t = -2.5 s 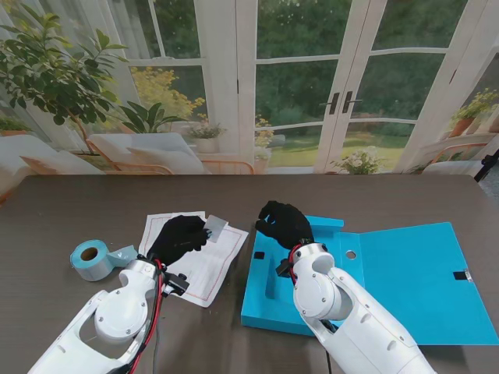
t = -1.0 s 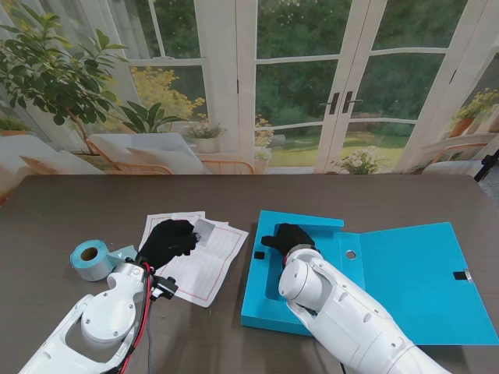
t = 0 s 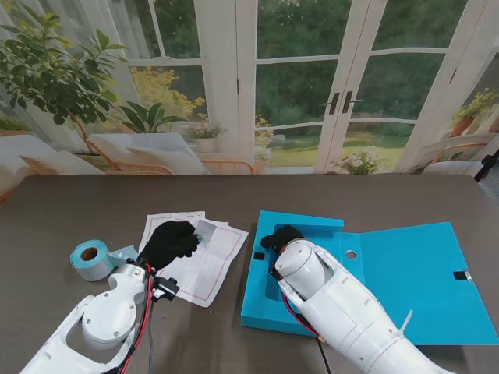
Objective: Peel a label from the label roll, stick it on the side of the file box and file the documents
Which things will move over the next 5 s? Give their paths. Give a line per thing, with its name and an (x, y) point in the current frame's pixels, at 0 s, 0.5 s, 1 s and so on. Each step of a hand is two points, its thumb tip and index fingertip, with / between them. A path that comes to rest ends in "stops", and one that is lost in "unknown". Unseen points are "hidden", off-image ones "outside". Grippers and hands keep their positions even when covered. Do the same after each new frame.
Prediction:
white label: (203, 233) (203, 234) (203, 235) (202, 236) (202, 237) (201, 237) (202, 238) (206, 235) (212, 230) (220, 223) (231, 212)
blue file box: (364, 282) (364, 282) (363, 282) (361, 280) (360, 280) (359, 279) (356, 278) (350, 275) (342, 272) (335, 268) (330, 264)
left black-gloved robot hand: (200, 238)/(197, 231) (200, 239)/(197, 232) (199, 240)/(196, 233) (199, 241)/(196, 234) (199, 242)/(195, 235) (198, 243)/(195, 236) (199, 244)/(196, 237) (203, 240)/(200, 233) (208, 235)/(205, 229) (216, 227)/(213, 221) (227, 216)/(224, 209)
right black-gloved robot hand: (262, 244)/(273, 237) (262, 241)/(272, 237) (263, 239)/(272, 237) (265, 238)/(270, 235) (265, 237)/(269, 233) (265, 235)/(268, 232) (267, 233)/(268, 228) (270, 224)/(271, 218) (274, 214)/(276, 206) (277, 206)/(278, 198) (273, 207)/(274, 199)

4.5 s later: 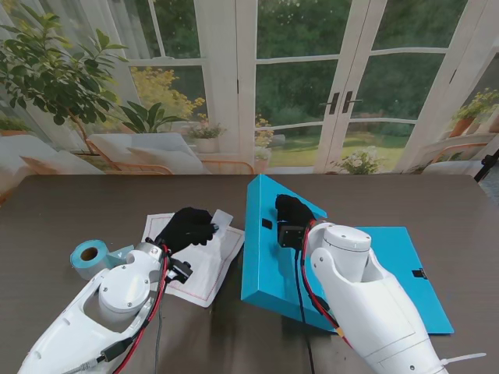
white label: (221, 222) (232, 212) (240, 206) (239, 206) (238, 204) (239, 204) (238, 206) (238, 208) stops
blue file box: (334, 268) (330, 264) (328, 265) (329, 266) (328, 265) (328, 266) (329, 268) (328, 270) (325, 273) stops
left black-gloved robot hand: (217, 227)/(214, 221) (228, 216)/(225, 209) (236, 210)/(233, 203) (234, 209)/(231, 202) (234, 208)/(231, 201) (235, 209)/(232, 201) (237, 209)/(232, 202) (238, 208)/(232, 203) (238, 208)/(232, 204) (237, 210)/(233, 206) (231, 209)/(226, 206)
right black-gloved robot hand: (277, 206)/(278, 198) (272, 207)/(274, 200) (270, 211)/(272, 204) (270, 212)/(272, 204) (271, 211)/(273, 203) (271, 211)/(273, 203) (270, 213)/(272, 205) (268, 214)/(270, 206) stops

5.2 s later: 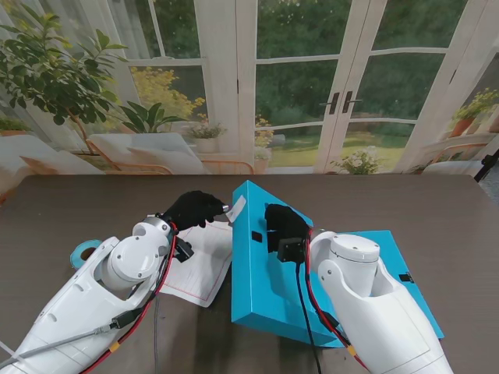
white label: (235, 209) (235, 210) (238, 211) (238, 213) (239, 216) (242, 220) (244, 227) hidden hidden hidden hidden
blue file box: (324, 273) (323, 273) (325, 276) (326, 279) (330, 282) (337, 284) (344, 287) stops
left black-gloved robot hand: (228, 208)/(222, 206) (230, 203)/(229, 209) (238, 203)/(236, 210) (243, 201)/(240, 209) (242, 202)/(239, 211) (228, 210)/(226, 218) (215, 215)/(212, 223) (208, 222)/(206, 229) (203, 226)/(201, 234) stops
right black-gloved robot hand: (266, 215)/(268, 206) (265, 215)/(267, 206) (264, 217)/(267, 208) (264, 220)/(268, 210) (265, 223)/(268, 214) (266, 226)/(270, 219) (265, 232)/(269, 225) (261, 237)/(266, 231) (258, 242)/(264, 236) (258, 251)/(259, 238) (258, 253)/(259, 238)

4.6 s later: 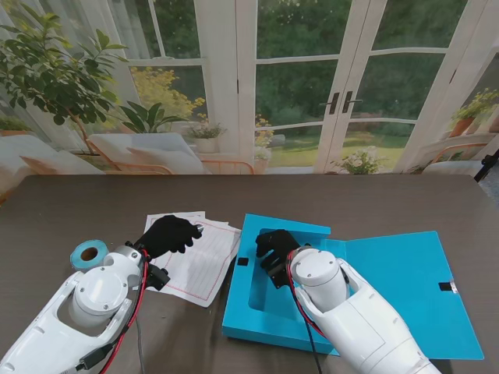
left black-gloved robot hand: (202, 228)/(200, 236) (202, 229)/(200, 238) (202, 230)/(200, 238) (202, 231)/(200, 240) (202, 232)/(200, 241) (202, 233)/(199, 242) (200, 234)/(193, 241) (193, 231)/(175, 240) (189, 232)/(173, 242) (185, 232)/(171, 244) (184, 234)/(170, 246)
right black-gloved robot hand: (258, 253)/(258, 238) (258, 253)/(259, 238) (264, 252)/(258, 247) (270, 250)/(261, 244) (275, 249)/(263, 239) (279, 257)/(256, 227) (283, 260)/(259, 229) (280, 261)/(257, 229) (279, 263)/(256, 232) (278, 265)/(254, 234) (276, 267)/(253, 236)

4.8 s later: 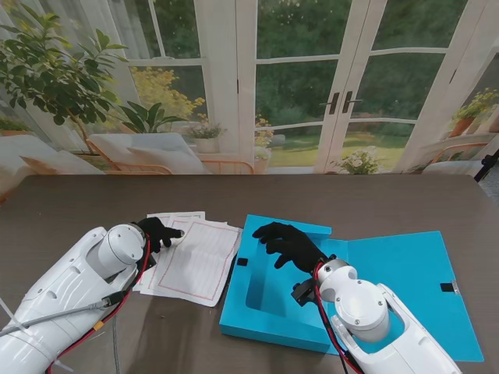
creased red-lined paper sheet: (201, 261) (202, 263) (203, 264) (203, 265) (203, 265) (202, 263) (201, 261) (200, 257) (196, 249) (190, 241) (189, 231)
left black-gloved robot hand: (183, 233)/(169, 245) (185, 235)/(170, 249) (185, 237)/(171, 252) (185, 237)/(172, 250) (184, 240)/(173, 248) (183, 243)/(174, 247) (182, 242)/(175, 245) (180, 237)/(174, 241) (178, 228)/(174, 232) (176, 217)/(173, 221) (177, 206)/(175, 211)

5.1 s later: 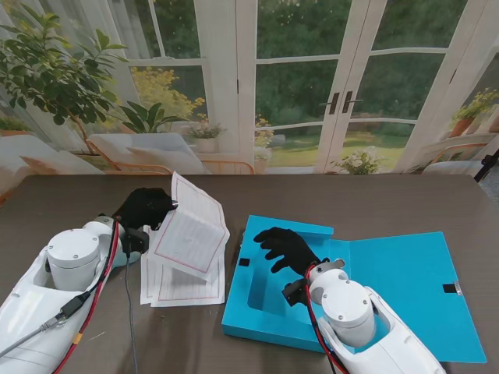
creased red-lined paper sheet: (189, 228) (204, 222) (217, 219) (226, 220) (237, 216) (248, 214) (257, 213) (277, 229) (298, 245) (309, 261) (309, 274)
left black-gloved robot hand: (177, 204)/(175, 209) (189, 195)/(188, 200) (200, 191)/(199, 196) (209, 195)/(208, 199) (217, 203)/(215, 206) (225, 206)/(222, 208) (224, 203)/(228, 199) (212, 203)/(216, 198) (201, 203)/(203, 197) (193, 203)/(195, 197) (191, 204)/(193, 198)
right black-gloved robot hand: (273, 271)/(254, 240) (271, 263)/(258, 230) (269, 245)/(261, 225) (268, 219)/(263, 227) (270, 216)/(271, 224) (277, 218)/(279, 221) (287, 217)/(288, 221) (301, 227)/(303, 230) (314, 236)/(318, 240) (321, 246)/(326, 250) (318, 257)/(323, 261)

